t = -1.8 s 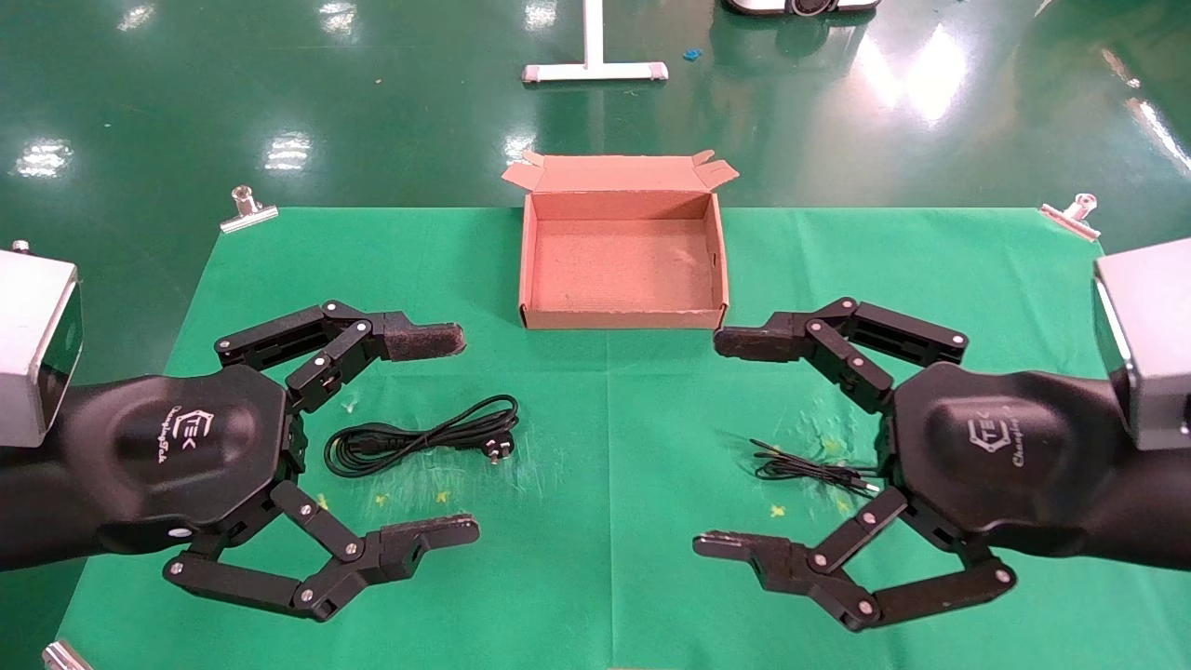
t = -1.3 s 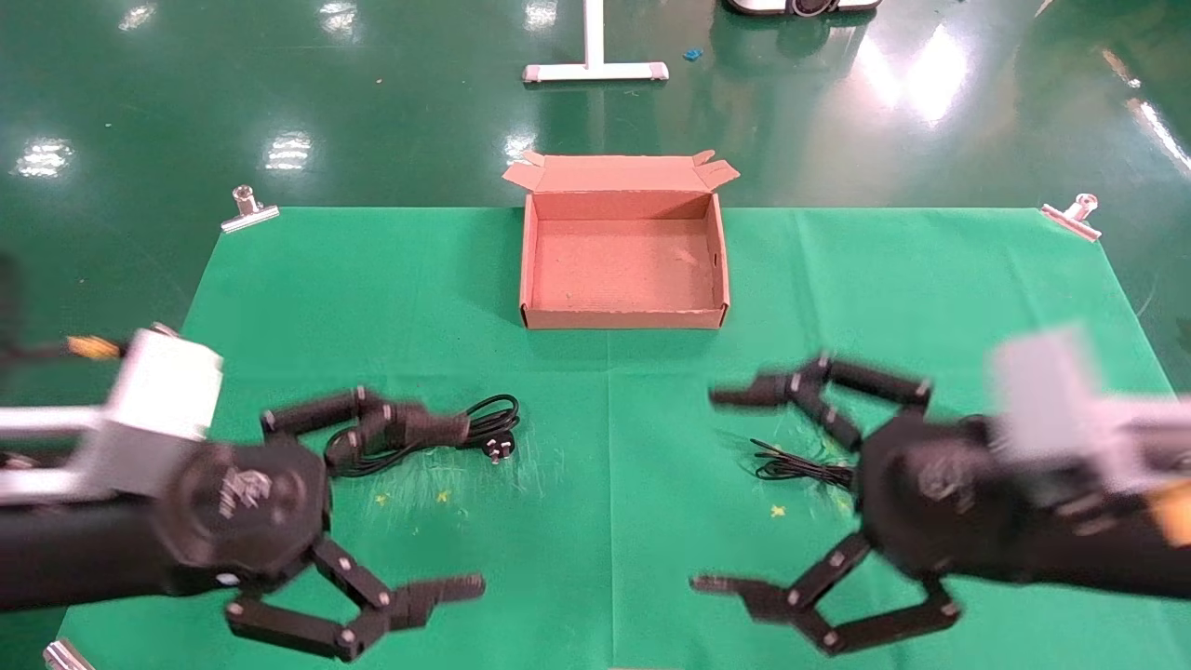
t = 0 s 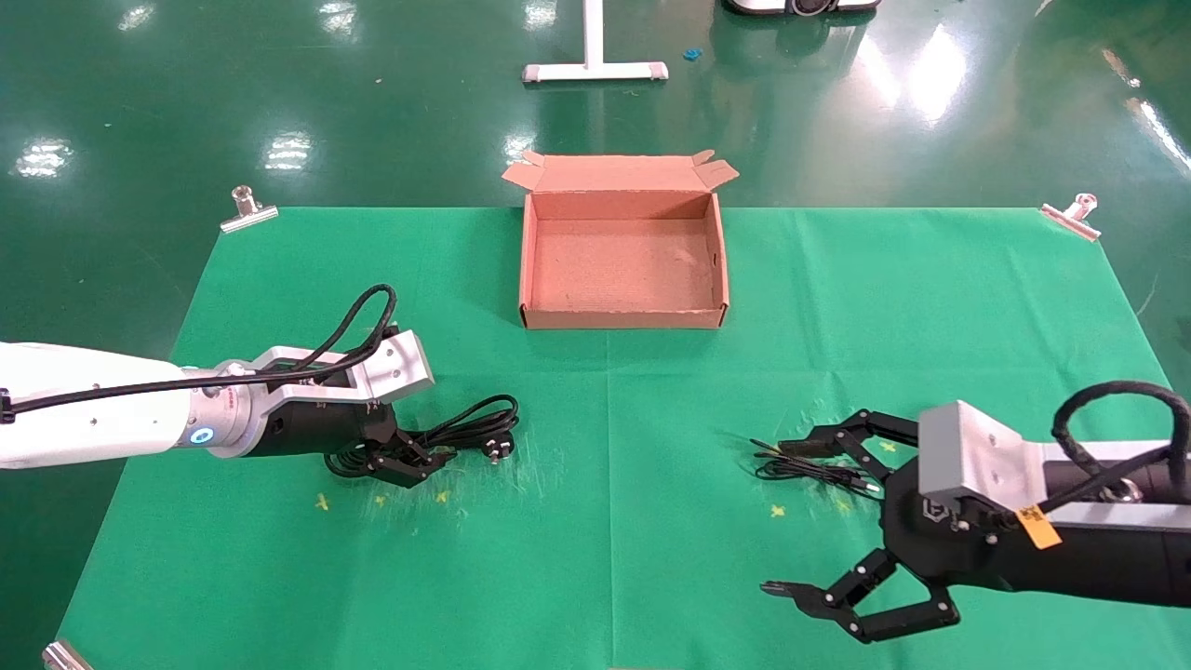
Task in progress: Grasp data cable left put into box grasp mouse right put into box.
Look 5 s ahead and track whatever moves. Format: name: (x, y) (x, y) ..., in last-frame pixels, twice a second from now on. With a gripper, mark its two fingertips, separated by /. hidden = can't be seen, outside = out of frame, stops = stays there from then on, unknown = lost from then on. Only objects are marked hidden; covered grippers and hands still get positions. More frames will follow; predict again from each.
black coiled power cable: (421, 437) (421, 437) (421, 437) (421, 437) (421, 437) (421, 435) (423, 426) (441, 412) (522, 353) (604, 294) (643, 282)
black wired mouse: (875, 465) (875, 465) (875, 465) (875, 465) (875, 465) (875, 465) (876, 465) (887, 449) (914, 386) (940, 323) (933, 248)
robot's left gripper: (445, 455)/(428, 387) (456, 457)/(438, 389) (456, 457)/(439, 389) (456, 457)/(439, 389) (456, 456)/(439, 390) (458, 448)/(445, 398) (458, 434)/(452, 411) (457, 428)/(454, 416) (506, 343)/(503, 331) (633, 266)/(631, 254) (652, 274)/(652, 260)
robot's right gripper: (785, 573)/(797, 467) (816, 563)/(831, 469) (835, 536)/(857, 460) (813, 499)/(840, 432) (812, 493)/(841, 428) (812, 487)/(837, 432) (808, 481)/(822, 451) (819, 452)/(824, 443) (865, 333)/(869, 328) (961, 248)/(965, 243) (1012, 183)/(1017, 177)

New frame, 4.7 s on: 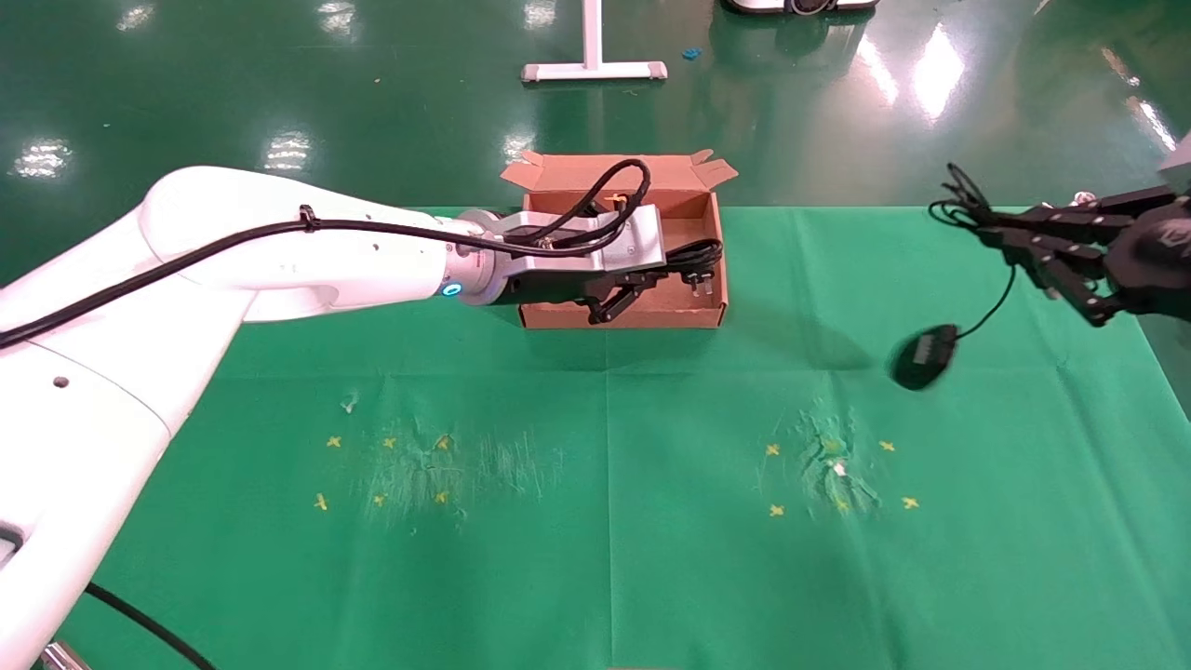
black coiled power cable: (636, 270) (647, 290) stops
black wired mouse: (951, 298) (922, 216) (898, 216) (662, 227) (543, 248) (582, 238) (597, 253) stops
robot's left gripper: (648, 270)/(648, 258) (644, 275)/(643, 257) (536, 229)/(524, 189) (472, 212)/(447, 146) stops
robot's right gripper: (993, 232)/(998, 227) (1007, 148)/(1012, 142) (926, 109)/(931, 103) (683, 141)/(686, 134) (544, 148)/(546, 142) (597, 179)/(599, 174) (640, 209)/(644, 203) (630, 209)/(642, 189) (637, 226)/(666, 178) (659, 256)/(700, 186) (684, 316)/(722, 226)

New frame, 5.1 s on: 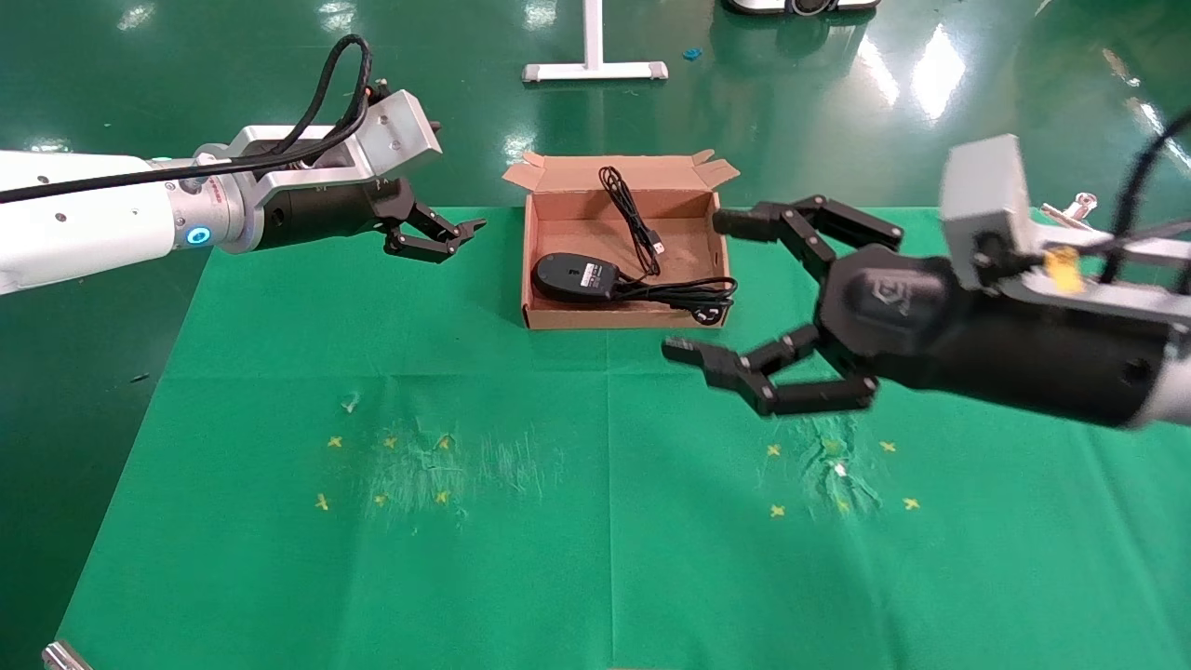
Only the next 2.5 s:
robot's left gripper: (472, 223)/(442, 147) (497, 271)/(464, 198) (520, 326)/(486, 249) (520, 382)/(489, 289) (480, 473)/(463, 341) (446, 536)/(441, 375)
robot's right gripper: (690, 335)/(726, 240) (720, 477)/(738, 339) (729, 520)/(740, 369) stops

